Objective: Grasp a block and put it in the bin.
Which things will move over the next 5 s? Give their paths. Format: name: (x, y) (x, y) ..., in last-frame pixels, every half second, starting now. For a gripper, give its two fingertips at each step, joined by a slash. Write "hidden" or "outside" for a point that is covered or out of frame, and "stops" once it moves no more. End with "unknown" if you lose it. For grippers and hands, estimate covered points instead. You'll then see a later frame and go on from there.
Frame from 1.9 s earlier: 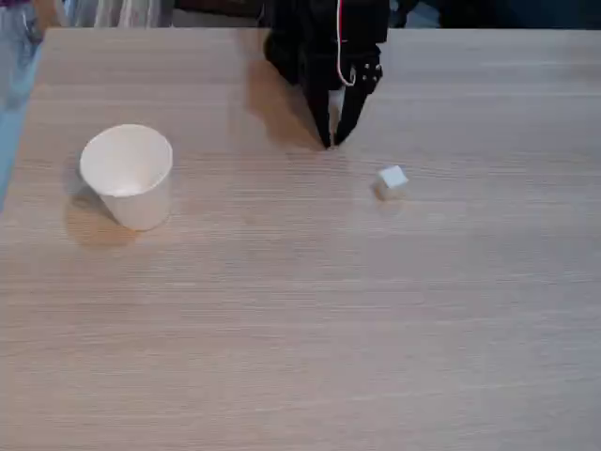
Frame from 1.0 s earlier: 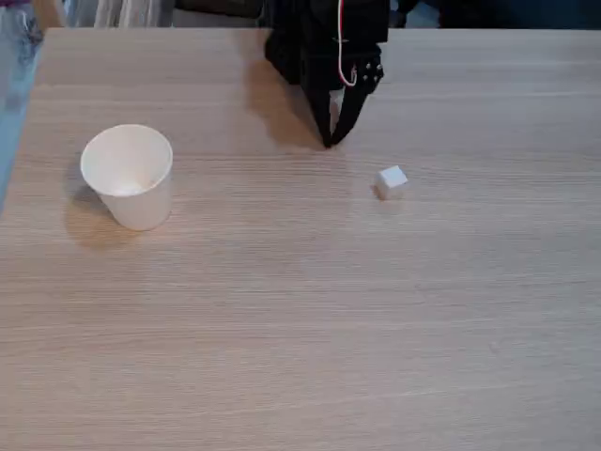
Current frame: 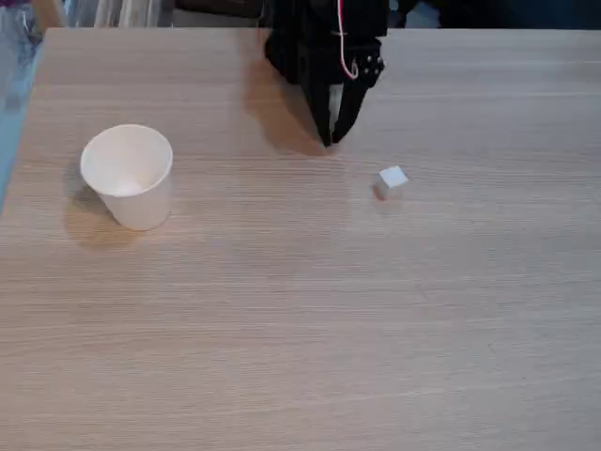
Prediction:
gripper: (331, 142)/(332, 142) (339, 128)/(342, 127) (370, 114)/(390, 109) (380, 127)/(410, 117) (383, 140)/(414, 130) (380, 154)/(412, 145) (376, 167)/(408, 158) (377, 175)/(409, 166) (381, 178)/(414, 169) (387, 186)/(419, 176) (387, 192)/(417, 183)

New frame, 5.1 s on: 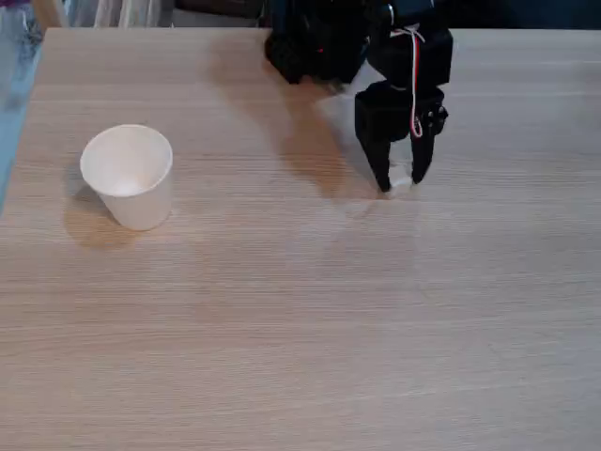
small white block: (399, 180) (396, 182) (394, 182) (330, 166) (267, 149) (205, 137) (148, 132) (127, 144) (135, 184) (137, 195) (137, 195)
gripper: (387, 193)/(414, 185) (385, 194)/(402, 189) (383, 193)/(397, 188) (359, 185)/(376, 182) (262, 165)/(281, 168) (191, 139)/(211, 147) (135, 133)/(153, 142) (117, 129)/(133, 140) (114, 131)/(152, 155) (115, 131)/(154, 156) (133, 131)/(146, 138)

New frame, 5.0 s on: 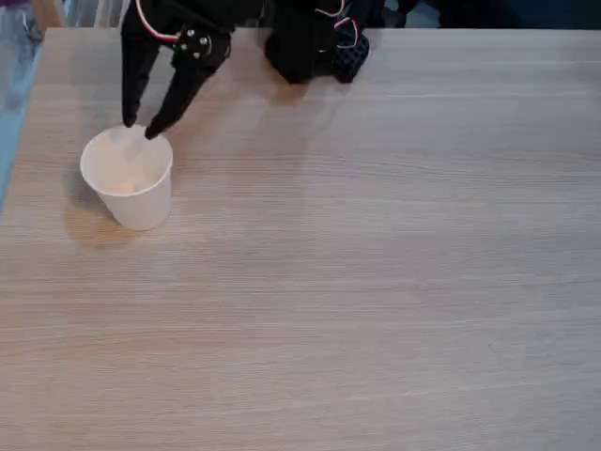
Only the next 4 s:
gripper: (133, 131)/(146, 138) (224, 138)/(224, 138) (316, 142)/(316, 142) (329, 145)/(329, 145) (331, 145)/(331, 145) (337, 145)/(337, 145) (327, 146)/(331, 145) stops

